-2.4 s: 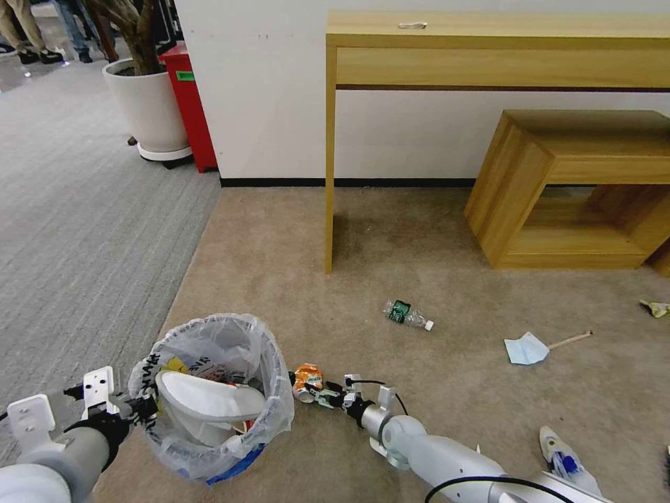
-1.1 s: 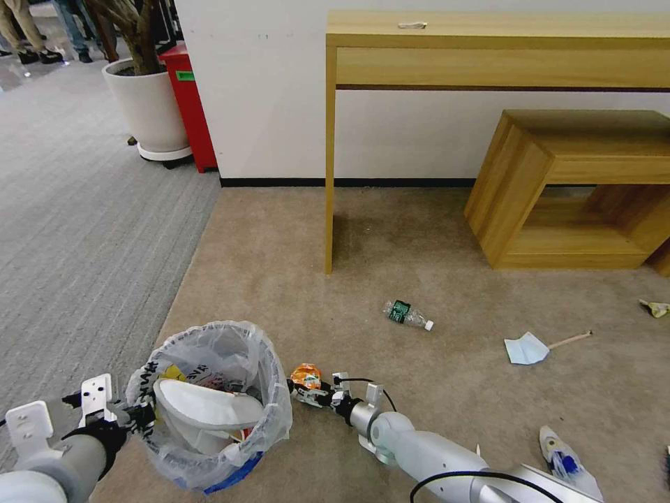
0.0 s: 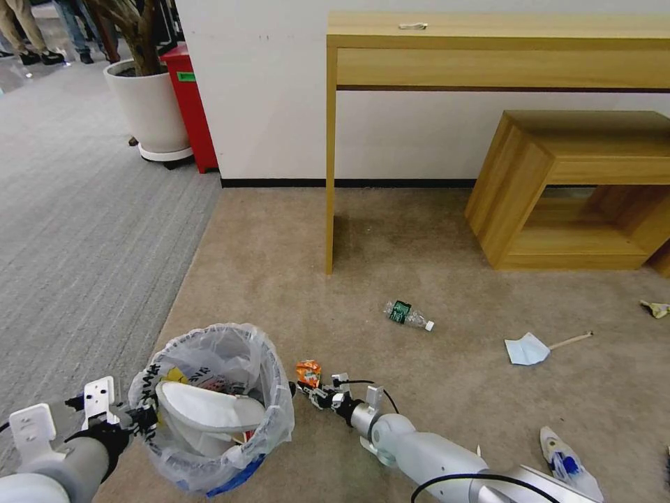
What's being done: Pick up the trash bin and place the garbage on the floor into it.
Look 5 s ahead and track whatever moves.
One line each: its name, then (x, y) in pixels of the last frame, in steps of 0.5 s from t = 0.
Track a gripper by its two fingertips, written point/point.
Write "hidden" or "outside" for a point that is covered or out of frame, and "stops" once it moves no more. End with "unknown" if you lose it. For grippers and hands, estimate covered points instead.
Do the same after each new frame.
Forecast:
blue trash bin with plastic liner: (213, 409) (217, 403) (218, 402) (218, 405) (218, 404) (218, 401) (219, 397) (220, 394) (222, 392) stops
crushed orange soda can: (309, 375) (311, 368) (326, 354) (332, 329) (322, 300) (288, 322) (247, 336) (218, 349) (211, 358) (218, 360) (233, 366)
robot's left gripper: (160, 397)/(160, 396) (163, 391)/(164, 391) (165, 389)/(165, 389) (167, 391)/(168, 391) (167, 389)/(168, 389) (168, 387)/(169, 387) (171, 383)/(171, 382) (171, 380)/(171, 380) stops
robot's right gripper: (307, 384)/(301, 385) (310, 378)/(304, 380) (324, 361)/(319, 364) (332, 335)/(327, 338) (320, 303)/(315, 307) (296, 321)/(292, 332) (247, 349)/(243, 364) (220, 361)/(214, 376) (216, 369)/(210, 383) (222, 366)/(216, 379) (233, 365)/(225, 382)

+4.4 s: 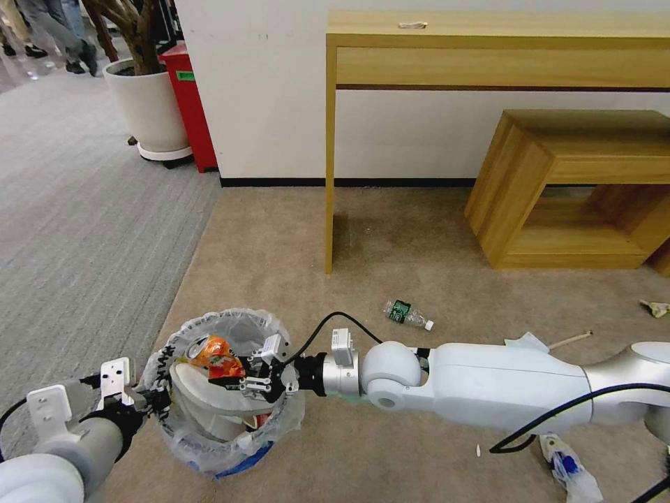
crushed orange soda can: (215, 358) (230, 365) (246, 372) (249, 376) (248, 380) (252, 387) (253, 389) (252, 385) (255, 382) (259, 380) (263, 377)
robot's left gripper: (173, 378)/(174, 377) (176, 380)/(176, 380) (175, 378)/(176, 377) (173, 378)/(174, 378) (157, 381)/(157, 380) (165, 380)/(165, 380) (166, 381)/(167, 381) (164, 379)/(165, 378) (170, 373)/(170, 373) (176, 361)/(177, 361) (179, 362)/(179, 362)
robot's right gripper: (221, 367)/(215, 380) (230, 368)/(225, 381) (241, 354)/(224, 392) (242, 347)/(221, 399) (233, 318)/(208, 368) (230, 291)/(202, 337) (229, 267)/(197, 308) (312, 221)/(278, 240) (410, 204)/(373, 210) (515, 242)/(474, 242) (552, 255)/(508, 254)

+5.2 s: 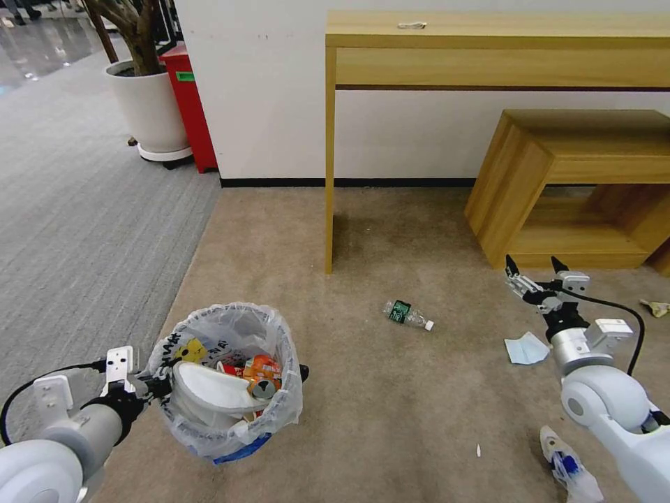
blue trash bin with plastic liner: (226, 382) (225, 384) (225, 385) (223, 384) (221, 385) (218, 386) (219, 386) (216, 386) stops
crushed orange soda can: (263, 377) (261, 377) (261, 378) (259, 377) (256, 377) (253, 378) (253, 378) (251, 379) stops
white plastic bag with blue contents: (571, 465) (555, 454) (498, 411) (462, 391) (463, 391) (463, 391) (464, 397) stops
robot's left gripper: (179, 361)/(179, 361) (177, 362)/(178, 362) (177, 364)/(178, 364) (174, 364)/(175, 364) (171, 366)/(172, 366) (169, 366)/(169, 366) stops
robot's right gripper: (553, 259)/(509, 257) (546, 261)/(502, 260) (539, 262)/(496, 261) (527, 259)/(485, 259) (517, 261)/(475, 262) (511, 261)/(470, 263) (508, 260)/(467, 263) (510, 267)/(466, 275) (520, 279)/(479, 290) (520, 318)/(482, 338) (511, 356)/(479, 382)

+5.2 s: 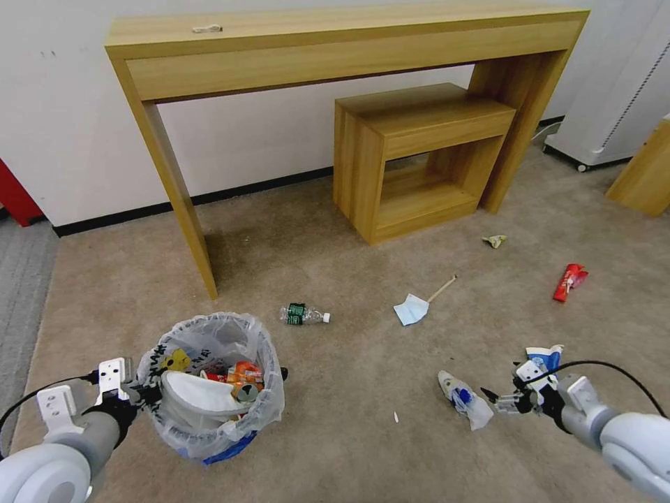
blue trash bin with plastic liner: (213, 388) (211, 389) (214, 391) (217, 393) (218, 393) (220, 393) (224, 393) (228, 393) (226, 395) (229, 400) (230, 401)
crushed orange soda can: (245, 381) (244, 382) (247, 384) (250, 385) (252, 386) (254, 385) (258, 384) (263, 384) (260, 386) (261, 391) (263, 393)
white plastic bag with blue contents: (465, 399) (465, 399) (463, 400) (462, 400) (454, 401) (445, 403) (441, 404) (437, 406) (422, 371) (380, 326) (325, 316)
robot's left gripper: (164, 371)/(165, 371) (163, 374)/(163, 373) (163, 377)/(164, 377) (167, 378)/(167, 378) (169, 380)/(169, 380) (170, 380)/(171, 380) (175, 379)/(175, 379) (178, 379)/(178, 379) (176, 382)/(177, 381) (178, 385)/(179, 385) (180, 388)/(180, 388)
robot's right gripper: (515, 365)/(482, 391) (519, 389)/(487, 412) (510, 384)/(478, 403) (493, 384)/(462, 402) (481, 386)/(453, 404) (461, 386)/(434, 406) (455, 395)/(429, 412) (445, 399)/(433, 407) (418, 370)/(418, 370) (378, 317)/(377, 317) (310, 312)/(310, 313)

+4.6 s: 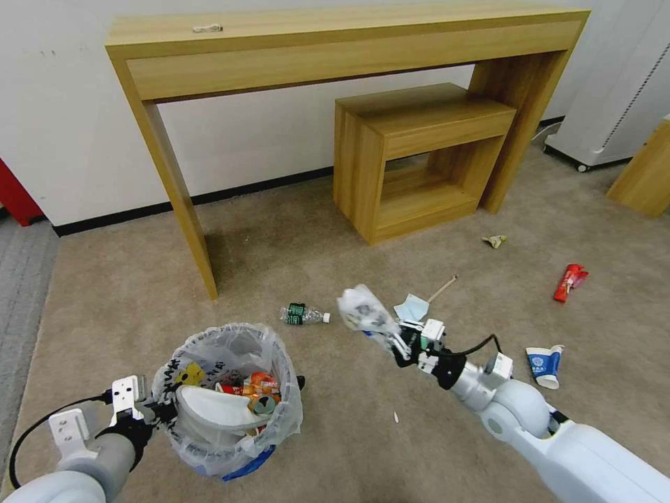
white plastic bag with blue contents: (371, 316) (313, 316) (288, 327) (263, 338) (251, 346) (248, 352) (247, 357) (246, 362) (249, 367) stops
robot's right gripper: (367, 314)/(366, 314) (301, 320)/(301, 321) (275, 354)/(275, 354) (253, 350)/(253, 350) (249, 350)/(249, 350) (247, 350)/(246, 354) (254, 339)/(239, 372) (263, 324)/(240, 373) (274, 321)/(251, 369) (276, 322)/(253, 369) (274, 334)/(252, 383)

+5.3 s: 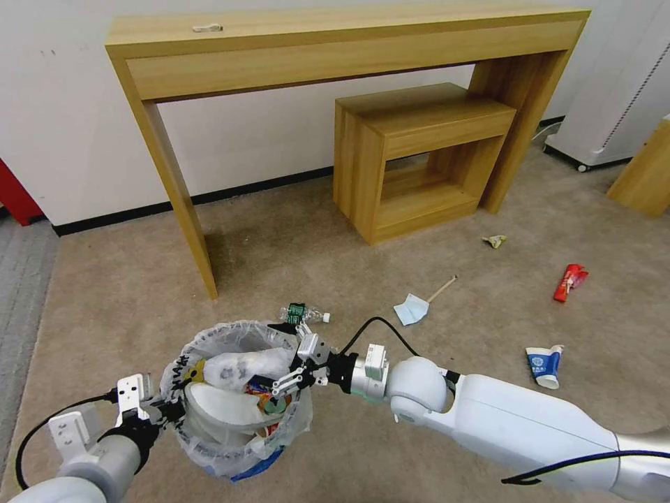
white plastic bag with blue contents: (250, 371) (259, 374) (266, 384) (267, 385) (259, 383) (260, 389) (263, 394) (262, 395) (253, 385) (259, 383) (263, 381)
robot's right gripper: (271, 327)/(248, 376) (281, 327)/(259, 377) (308, 333)/(290, 383) (308, 325)/(289, 374) (289, 318)/(271, 372) (295, 324)/(283, 378) (285, 316)/(271, 369) (285, 319)/(272, 372) (266, 298)/(249, 351) (274, 276)/(252, 327) (336, 229)/(300, 259)

